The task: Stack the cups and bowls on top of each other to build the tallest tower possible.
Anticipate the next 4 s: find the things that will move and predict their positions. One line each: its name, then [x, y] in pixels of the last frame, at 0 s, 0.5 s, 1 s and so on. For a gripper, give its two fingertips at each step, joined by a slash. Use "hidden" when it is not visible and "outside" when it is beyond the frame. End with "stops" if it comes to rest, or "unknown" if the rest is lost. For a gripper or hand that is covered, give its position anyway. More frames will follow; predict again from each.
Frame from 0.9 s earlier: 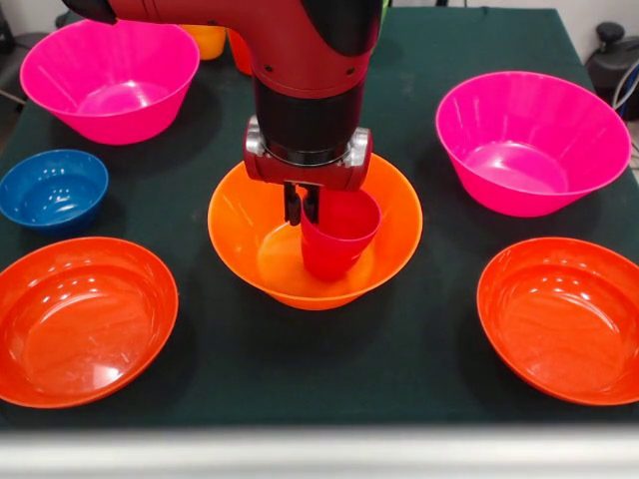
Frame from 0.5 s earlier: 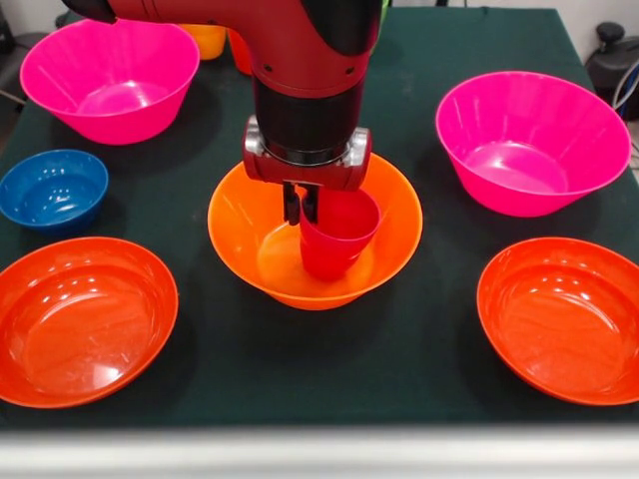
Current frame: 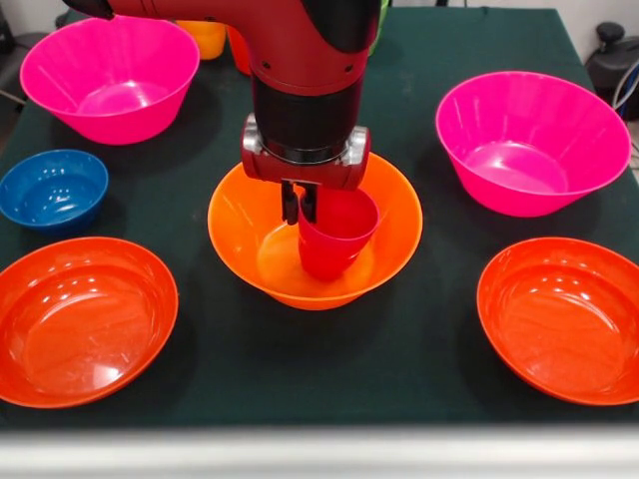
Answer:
red plastic cup: [336, 232] [335, 231] [339, 209] [348, 184] [358, 178] [368, 175] [371, 164] [351, 142] [292, 140]
gripper: [306, 223]/[306, 223] [305, 220]/[305, 220] [311, 191]/[311, 191] [319, 171]/[319, 171] [331, 172]/[331, 172] [338, 170]/[338, 170] [341, 159]/[341, 159] [324, 129]/[324, 129] [243, 131]/[243, 131]

